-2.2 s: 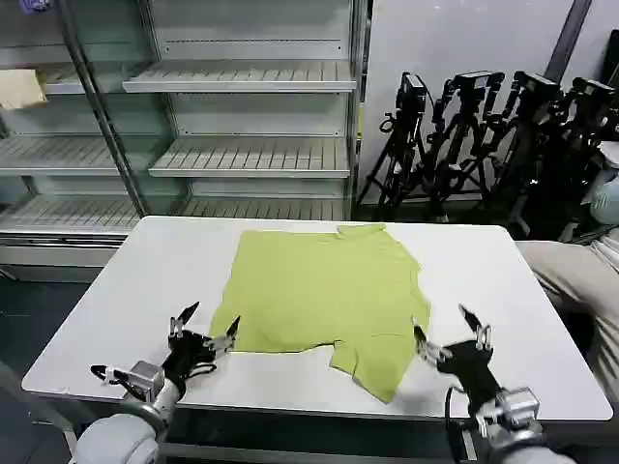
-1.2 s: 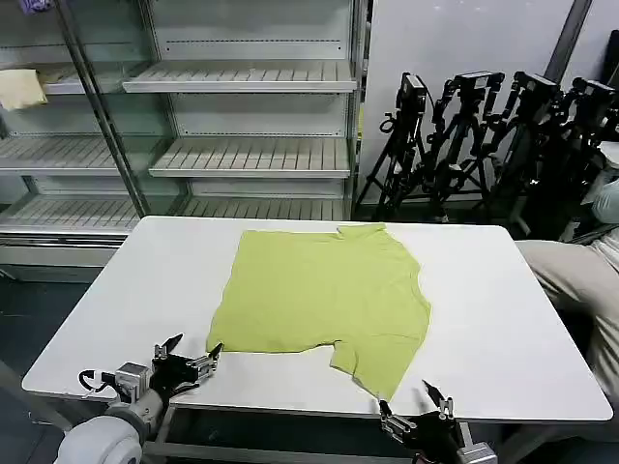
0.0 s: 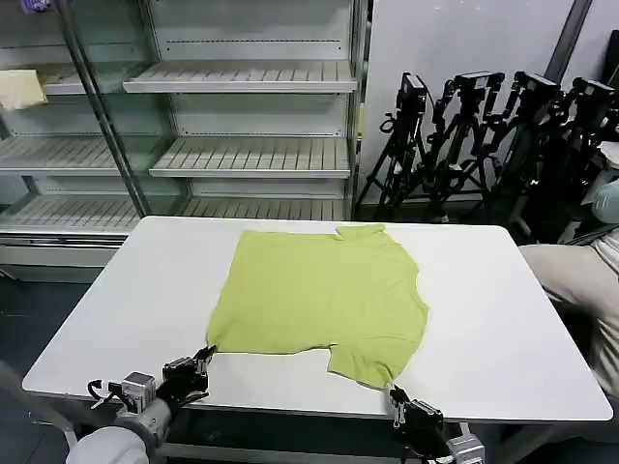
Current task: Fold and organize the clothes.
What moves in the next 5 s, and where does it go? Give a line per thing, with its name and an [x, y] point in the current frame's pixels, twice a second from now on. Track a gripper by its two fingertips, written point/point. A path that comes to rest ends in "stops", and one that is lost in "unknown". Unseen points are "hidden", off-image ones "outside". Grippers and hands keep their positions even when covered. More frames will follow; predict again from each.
lime green T-shirt: [327, 299] [326, 296] [326, 283] [324, 276] [322, 273] [322, 273] [322, 274] [322, 274] [320, 275] [317, 279] [314, 280]
robot's left gripper: [214, 350]/[214, 350] [215, 322]/[216, 322] [218, 290]/[218, 291] [225, 280]/[225, 280] [230, 276]/[230, 276] [207, 275]/[236, 281] [227, 295]/[231, 296] [233, 305]/[234, 305] [232, 308]/[233, 308] [230, 325]/[230, 325] [224, 322]/[224, 322]
robot's right gripper: [387, 376]/[387, 376] [399, 343]/[399, 343] [396, 300]/[396, 300] [393, 270]/[393, 270] [391, 259]/[391, 259] [379, 266]/[409, 257] [418, 291]/[420, 290] [423, 310]/[423, 310] [422, 314]/[422, 314] [410, 333]/[445, 327] [409, 309]/[433, 305]

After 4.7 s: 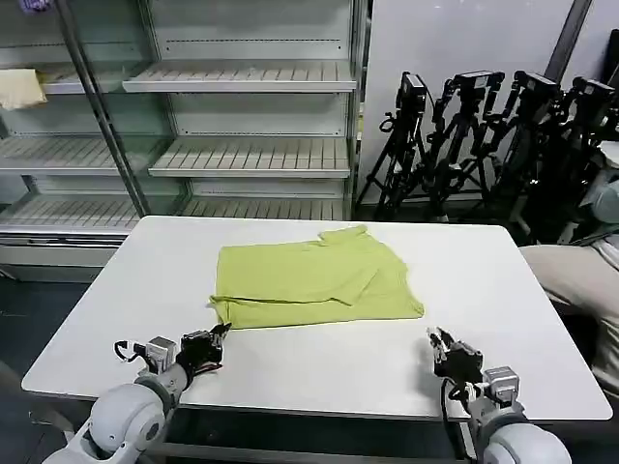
lime green T-shirt: [315, 280] [313, 280] [312, 281] [317, 290] [323, 314] [326, 328] stops
robot's left gripper: [227, 324]/[228, 324] [223, 320]/[224, 321] [224, 320]/[225, 320] [224, 327]/[224, 327] [196, 348]/[229, 360] [188, 317]/[223, 331] [206, 278]/[237, 288] [214, 266]/[242, 274] [214, 262]/[241, 269] [233, 270]/[234, 270] [238, 270]/[238, 270]
robot's right gripper: [413, 324]/[448, 317] [409, 306]/[409, 306] [404, 307]/[404, 307] [415, 323]/[415, 323] [411, 361]/[449, 352] [416, 329]/[456, 320] [393, 275]/[426, 270] [379, 256]/[409, 253] [388, 255]/[388, 255] stops

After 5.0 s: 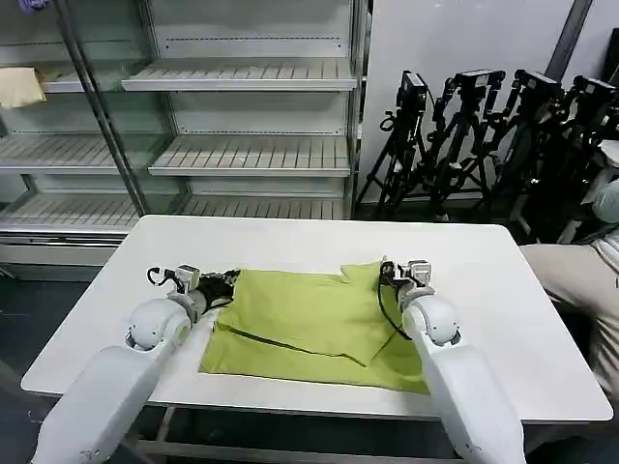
lime green T-shirt: [326, 329] [326, 330] [326, 336] [326, 343] [327, 346] [327, 347] [327, 347] [327, 347] [296, 342] [259, 334] [283, 335]
robot's left gripper: [238, 270]/[238, 270] [238, 271]/[238, 271] [232, 282]/[233, 282] [226, 299]/[227, 299] [208, 300]/[238, 310] [208, 305]/[239, 310] [234, 318]/[235, 318] [236, 324]/[237, 324] [208, 310]/[208, 310] [170, 283]/[170, 283] [248, 294]/[248, 294]
robot's right gripper: [384, 256]/[384, 256] [393, 256]/[393, 256] [403, 275]/[403, 275] [408, 293]/[408, 293] [394, 304]/[428, 298] [401, 307]/[437, 301] [408, 305]/[446, 298] [411, 301]/[449, 295] [411, 301]/[449, 295] [404, 296]/[442, 289] [416, 297]/[457, 291]

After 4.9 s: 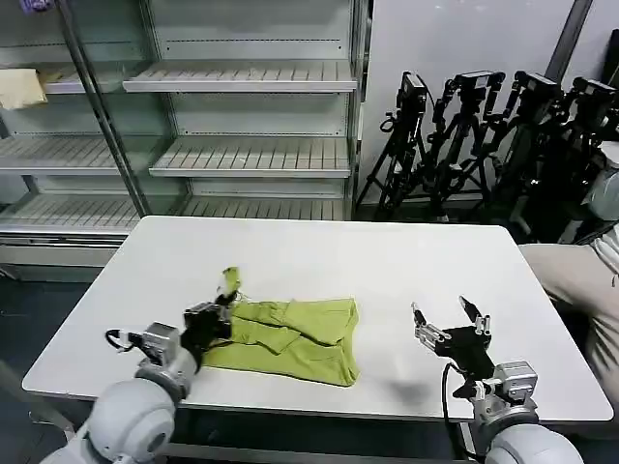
lime green T-shirt: [280, 335] [294, 335] [301, 335] [299, 339] [299, 340] [299, 340] [299, 340] [294, 340] [234, 332] [176, 305] [215, 319]
robot's left gripper: [233, 292]/[233, 292] [292, 302]/[292, 302] [320, 304]/[320, 304] [312, 293]/[346, 306] [275, 260]/[309, 269] [247, 307]/[279, 312] [260, 326]/[261, 326] [258, 327]/[258, 327] [203, 312]/[203, 312] [99, 257]/[99, 257] [251, 307]/[251, 307]
robot's right gripper: [413, 298]/[452, 292] [423, 296]/[464, 291] [426, 296]/[467, 291] [427, 296]/[467, 292] [424, 293]/[464, 287] [422, 288]/[462, 283] [421, 286]/[461, 280] [419, 287]/[458, 281] [417, 288]/[456, 282] [417, 289]/[456, 284] [425, 293]/[465, 289]

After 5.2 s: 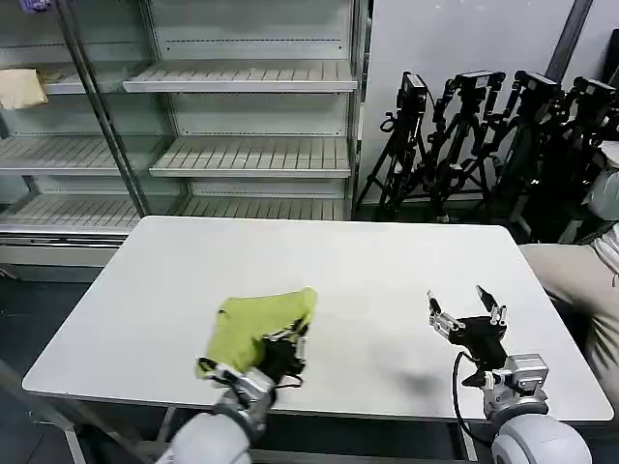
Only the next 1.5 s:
lime green T-shirt: [256, 334] [320, 345] stops
robot's left gripper: [298, 319]/[299, 319] [346, 288]/[383, 310] [272, 248]/[307, 263] [193, 249]/[228, 261]
robot's right gripper: [428, 288]/[469, 283] [430, 264]/[471, 257] [426, 256]/[466, 250] [428, 260]/[466, 253]

